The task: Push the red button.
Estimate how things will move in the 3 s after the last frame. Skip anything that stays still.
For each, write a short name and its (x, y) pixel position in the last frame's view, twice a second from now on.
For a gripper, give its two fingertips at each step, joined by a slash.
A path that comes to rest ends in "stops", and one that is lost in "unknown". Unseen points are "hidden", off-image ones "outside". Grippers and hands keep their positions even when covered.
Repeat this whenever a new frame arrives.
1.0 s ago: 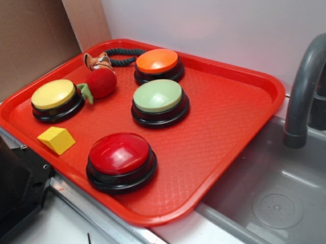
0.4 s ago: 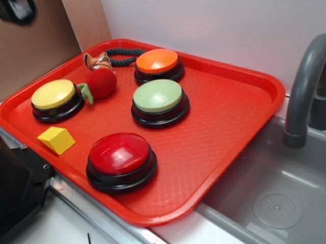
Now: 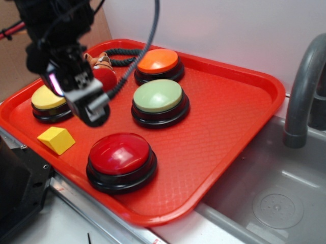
robot's right gripper: (79, 90)/(105, 111) (105, 133)/(124, 159) (117, 134)/(135, 160) (115, 110)/(131, 136) (94, 60)/(107, 84) (99, 69)/(113, 94) (112, 82)/(125, 108)

